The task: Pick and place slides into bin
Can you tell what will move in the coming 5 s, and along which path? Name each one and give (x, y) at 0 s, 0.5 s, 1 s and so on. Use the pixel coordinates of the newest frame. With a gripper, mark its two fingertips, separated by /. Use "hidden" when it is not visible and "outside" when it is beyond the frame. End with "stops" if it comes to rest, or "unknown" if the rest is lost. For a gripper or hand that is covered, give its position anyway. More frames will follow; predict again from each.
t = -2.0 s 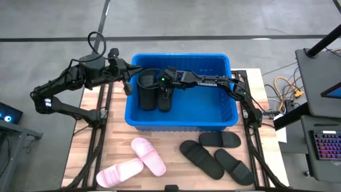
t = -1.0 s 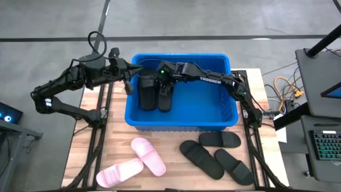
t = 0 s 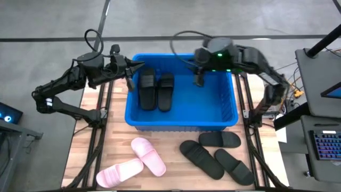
robot's left gripper: (144, 62)/(144, 63) (152, 65)/(153, 66) (155, 67)/(155, 67) stops
robot's right gripper: (185, 66)/(187, 61) (210, 79)/(211, 75) (207, 95)/(207, 91) (202, 119)/(201, 114) (196, 131)/(193, 123) (203, 153)/(200, 146) (212, 163)/(208, 156) (209, 160)/(206, 149) (204, 161)/(201, 151) (202, 162)/(199, 153) (202, 163)/(199, 154)

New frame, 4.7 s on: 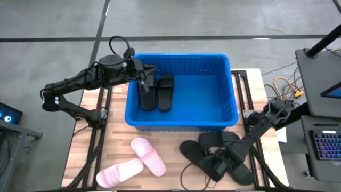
large black slide: (202, 159) (202, 159) (202, 159) (201, 159) (201, 159) (200, 159) (202, 154) (206, 145) (217, 130) (231, 122) (249, 127)
robot's right gripper: (203, 167)/(200, 158) (200, 165)/(197, 156) (197, 158)/(195, 150) (197, 157)/(195, 150) (196, 155)/(196, 153) (195, 151)/(195, 151) (195, 142)/(195, 142) (199, 132)/(199, 132) (209, 120)/(209, 120) (223, 109)/(223, 109) (255, 109)/(255, 109)

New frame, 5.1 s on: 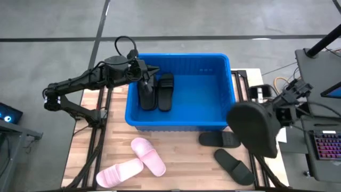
large black slide: (253, 128) (256, 127) (250, 123) (230, 109) (213, 95) (201, 83) (189, 78) (174, 75) (168, 69) (168, 73) (167, 81)
robot's left gripper: (158, 68)/(159, 68) (158, 68)/(159, 68) (158, 68)/(159, 68) (153, 66)/(153, 67) (141, 72)/(141, 73) (128, 75)/(128, 75) (122, 71)/(122, 72) (115, 71)/(115, 71) stops
robot's right gripper: (262, 115)/(262, 114) (269, 114)/(269, 114) (266, 113)/(266, 113) (235, 95)/(235, 95) (220, 83)/(220, 83) (209, 71)/(209, 70) (193, 69)/(193, 69) (179, 62)/(179, 62) (170, 56)/(170, 56) (170, 60)/(170, 60) (168, 70)/(168, 70)

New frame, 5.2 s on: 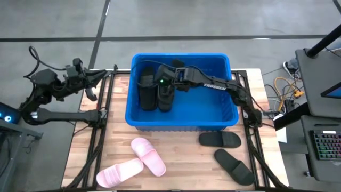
robot's right gripper: (167, 73)/(167, 73) (166, 76)/(166, 76) (163, 77)/(163, 76) (165, 79)/(165, 79) (162, 80)/(162, 80) (161, 79)/(161, 79) (160, 82)/(161, 79) (159, 84)/(160, 79) (159, 87)/(160, 82) (158, 85)/(159, 80) (157, 75)/(159, 70)

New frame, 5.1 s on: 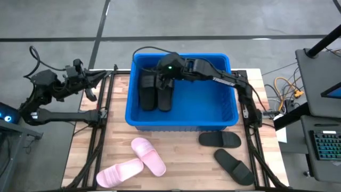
robot's left gripper: (114, 73)/(115, 73) (114, 73)/(115, 73) (114, 73)/(115, 73) (114, 73)/(115, 73) (114, 73)/(115, 73) (118, 72)/(118, 77) (130, 74)/(129, 82) (143, 76)/(141, 84) (151, 80)/(150, 88) (164, 85)/(162, 94) (170, 87)/(171, 96)
robot's right gripper: (157, 74)/(160, 69) (166, 74)/(169, 69) (176, 84)/(177, 78) (180, 117)/(177, 111) (188, 134)/(184, 128) (185, 122)/(183, 116) (211, 107)/(212, 102) (239, 105)/(238, 102) (227, 98)/(226, 95) (224, 91)/(224, 89) (232, 92)/(232, 91)

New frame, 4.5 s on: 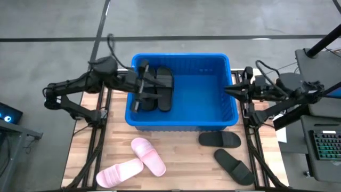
robot's left gripper: (164, 85)/(162, 94) (170, 87)/(171, 96) (171, 113)/(172, 121) (166, 138)/(167, 146) (153, 148)/(155, 155) (146, 152)/(148, 159) (142, 155)/(145, 161) (139, 152)/(143, 157) (138, 147)/(142, 152) (138, 143)/(142, 148) (139, 144)/(140, 146)
robot's right gripper: (224, 91)/(224, 89) (232, 92)/(232, 91) (233, 95)/(233, 93) (233, 95)/(232, 93) (233, 95)/(232, 93) (233, 95)/(232, 93) (233, 95)/(232, 93) (237, 91)/(237, 89) stops

